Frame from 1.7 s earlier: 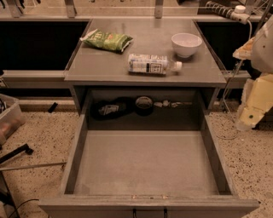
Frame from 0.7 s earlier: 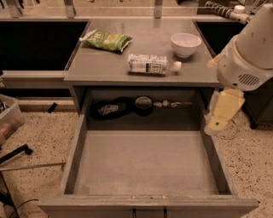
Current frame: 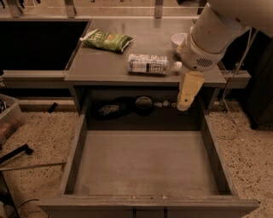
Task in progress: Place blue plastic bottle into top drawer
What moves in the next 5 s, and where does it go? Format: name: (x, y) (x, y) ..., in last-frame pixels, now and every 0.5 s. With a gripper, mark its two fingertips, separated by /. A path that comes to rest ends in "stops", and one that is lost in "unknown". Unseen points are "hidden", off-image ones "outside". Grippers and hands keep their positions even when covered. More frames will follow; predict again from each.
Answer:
robot gripper: (182, 109)/(177, 50) (180, 99)/(175, 42) (178, 89)/(172, 33) (175, 82)/(169, 28) (170, 80)/(163, 28) (165, 79)/(158, 29) (157, 77)/(150, 30) (150, 77)/(144, 32) (150, 78)/(146, 37) (149, 75)/(147, 44) (147, 73)/(147, 52)

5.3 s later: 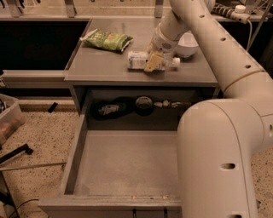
clear plastic bottle with blue and white label: (153, 61) (151, 64) (152, 67) (154, 70) (156, 72) (162, 73) (175, 73) (167, 88) (153, 105) (152, 109) (154, 115)
robot gripper: (147, 70)/(147, 52) (145, 73)/(145, 54) (146, 77)/(146, 57) (147, 80)/(147, 60) (149, 82)/(150, 61) (155, 83)/(155, 62) (166, 85)/(168, 61) (159, 99)/(160, 76) (148, 116)/(146, 95) (146, 119)/(145, 98) (148, 125)/(147, 103)

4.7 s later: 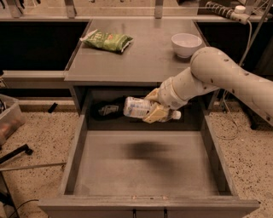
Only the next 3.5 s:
clear plastic bottle with blue and white label: (151, 110) (155, 117) (159, 134) (155, 149) (153, 154) stops
robot gripper: (146, 120)/(145, 100) (149, 127)/(148, 105) (153, 144)/(153, 123) (148, 159)/(150, 138) (147, 163)/(149, 143) stops

